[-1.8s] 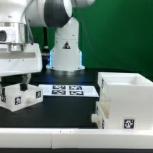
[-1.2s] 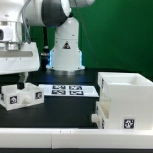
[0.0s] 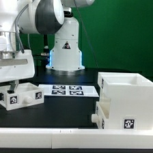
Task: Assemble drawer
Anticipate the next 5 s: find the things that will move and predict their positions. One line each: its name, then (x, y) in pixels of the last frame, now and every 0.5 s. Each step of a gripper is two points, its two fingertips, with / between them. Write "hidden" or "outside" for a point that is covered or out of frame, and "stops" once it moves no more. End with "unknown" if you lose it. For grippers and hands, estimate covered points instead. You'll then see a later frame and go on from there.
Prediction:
white drawer with round knob: (22, 96) (33, 95) (44, 94) (51, 93) (50, 92) (48, 95) (45, 100) (37, 107) (32, 113) (32, 114) (32, 114)
gripper: outside/(10, 97) (5, 99)/(6, 98) (39, 94)/(40, 94) (36, 94)/(38, 94) (31, 91)/(33, 91) (27, 91)/(28, 91) (28, 92)/(29, 92) (28, 102)/(28, 102) (30, 102)/(29, 103) (39, 90)/(39, 93) (36, 89)/(51, 87)

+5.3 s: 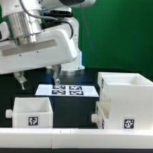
white drawer with round knob: (32, 114) (32, 114) (32, 114) (32, 114) (32, 114) (32, 114) (31, 114) (39, 107) (57, 95) (68, 93) (73, 95)
gripper: (30, 89)/(53, 85) (26, 91)/(53, 85) (24, 95)/(44, 87) (24, 100)/(34, 93) (27, 105)/(28, 98) (29, 114)/(31, 105) (28, 112)/(29, 107) (33, 107)/(34, 107) (60, 89)/(60, 88) (60, 91)/(60, 91) (70, 93)/(70, 93)

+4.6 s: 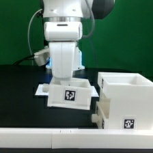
white drawer with round knob: (69, 93) (74, 95) (79, 97) (84, 99) (87, 100) (90, 101) (96, 101) (97, 101) (97, 101) (97, 101) (102, 100)
gripper: (63, 91)/(63, 91) (70, 93)/(70, 93) (75, 95)/(75, 94) (75, 96)/(75, 95) (79, 96)/(79, 95) (80, 98)/(80, 98) (90, 98)/(90, 97) (89, 98)/(88, 97) (78, 79)/(77, 71) (50, 99)/(54, 88) (70, 104)/(72, 93)

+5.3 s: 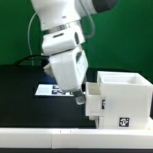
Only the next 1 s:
white drawer with round knob: (105, 100) (115, 100) (117, 100)
gripper: (80, 102)/(83, 92) (90, 104)/(93, 94) (93, 104)/(96, 94)

